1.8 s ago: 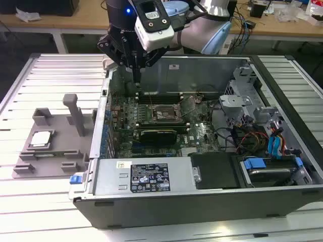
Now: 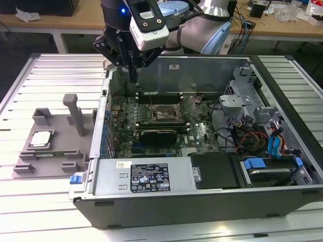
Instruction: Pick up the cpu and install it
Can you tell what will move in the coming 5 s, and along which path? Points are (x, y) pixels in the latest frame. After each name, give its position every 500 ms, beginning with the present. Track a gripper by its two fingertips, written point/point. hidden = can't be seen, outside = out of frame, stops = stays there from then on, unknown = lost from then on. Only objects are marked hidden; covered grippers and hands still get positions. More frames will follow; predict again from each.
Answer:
gripper: (135, 83)/(134, 83) (134, 83)/(133, 83) (130, 83)/(130, 83) (128, 83)/(128, 83) (127, 83)/(127, 83) (126, 83)/(126, 83) (125, 83)/(124, 83) (121, 83)/(121, 83) (119, 83)/(118, 83) (115, 83)/(115, 83) (112, 83)/(112, 83)

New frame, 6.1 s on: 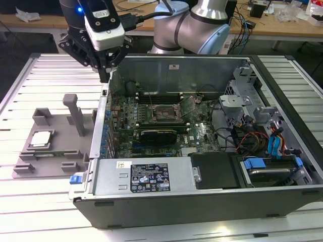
gripper: (107, 84)/(107, 84) (103, 84)/(103, 84) (100, 84)/(100, 84) (95, 84)/(95, 84) (92, 84)/(91, 84) (87, 84)/(87, 84) (85, 84)/(85, 84) (82, 84)/(82, 84) (79, 84)/(79, 84) (76, 84)/(76, 84) (73, 85)/(73, 85)

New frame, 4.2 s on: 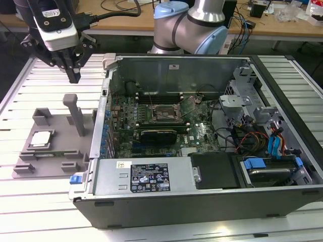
gripper: (78, 84)/(78, 84) (75, 84)/(75, 84) (72, 86)/(71, 86) (64, 88)/(64, 88) (59, 89)/(58, 89) (55, 89)/(54, 89) (50, 90)/(50, 90) (46, 91)/(46, 91) (44, 93)/(44, 93) (42, 98)/(42, 98) (44, 104)/(43, 104)

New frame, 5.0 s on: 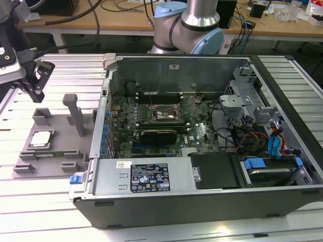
gripper: (44, 104)/(43, 104) (45, 106)/(44, 106) (45, 106)/(44, 106) (45, 106)/(44, 106) (44, 106)/(44, 106) (43, 107)/(43, 107) (43, 108)/(42, 108) (43, 108)/(42, 108) (43, 110)/(42, 110) (42, 112)/(42, 112) (41, 113)/(41, 113)

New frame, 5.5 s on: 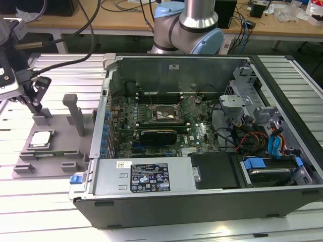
gripper: (41, 113)/(41, 113) (41, 114)/(40, 114) (40, 116)/(40, 116) (38, 118)/(38, 118) (37, 122)/(37, 122) (37, 124)/(37, 124) (37, 125)/(37, 125) (37, 129)/(36, 129) (38, 133)/(38, 133) (40, 135)/(39, 135) (46, 135)/(33, 136)

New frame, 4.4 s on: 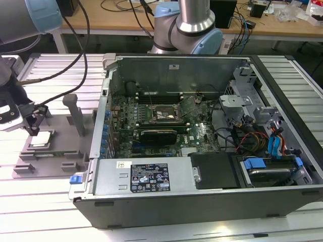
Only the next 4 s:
gripper: (39, 135)/(39, 135) (43, 135)/(36, 135) (50, 134)/(28, 135) (50, 134)/(28, 136) (52, 137)/(30, 138) (53, 138)/(31, 140) (54, 139)/(32, 140) stops

